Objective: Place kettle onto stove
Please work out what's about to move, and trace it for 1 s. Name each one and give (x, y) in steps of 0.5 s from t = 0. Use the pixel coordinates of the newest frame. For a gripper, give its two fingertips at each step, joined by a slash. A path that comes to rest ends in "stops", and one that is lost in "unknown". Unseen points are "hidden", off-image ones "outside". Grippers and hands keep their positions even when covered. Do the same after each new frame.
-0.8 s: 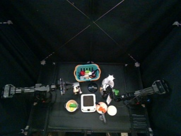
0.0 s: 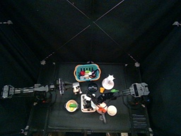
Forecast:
right gripper: (85, 101)/(86, 100) (86, 99)/(87, 97) (87, 98)/(88, 97)

